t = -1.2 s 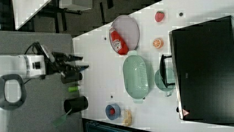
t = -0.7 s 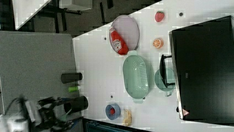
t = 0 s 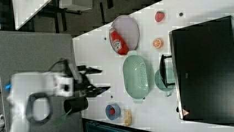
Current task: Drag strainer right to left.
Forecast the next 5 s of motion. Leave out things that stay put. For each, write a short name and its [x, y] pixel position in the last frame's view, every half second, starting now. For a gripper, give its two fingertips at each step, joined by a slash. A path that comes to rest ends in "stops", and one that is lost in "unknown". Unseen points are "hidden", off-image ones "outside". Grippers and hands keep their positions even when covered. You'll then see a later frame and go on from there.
green oval strainer: [136, 77] [136, 79] [137, 80] [137, 82] [133, 79] [129, 77] [121, 80] [114, 78] [109, 78] [105, 79] [101, 80]
black robot gripper: [102, 71]/[111, 87] [115, 72]/[121, 87] [127, 74]/[132, 87] [140, 75]/[143, 87] [135, 73]/[138, 86] [130, 72]/[132, 85] [122, 75]/[123, 87] [115, 73]/[116, 85] [109, 73]/[111, 85] [105, 74]/[106, 86] [102, 75]/[103, 87]

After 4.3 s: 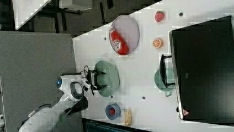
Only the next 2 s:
green oval strainer: [106, 79] [102, 80] [99, 81] [97, 80] [97, 79]
black robot gripper: [106, 73]/[107, 85] [103, 74]/[104, 86] [100, 75]/[101, 87] [99, 77]/[101, 89] [100, 79]/[101, 91]

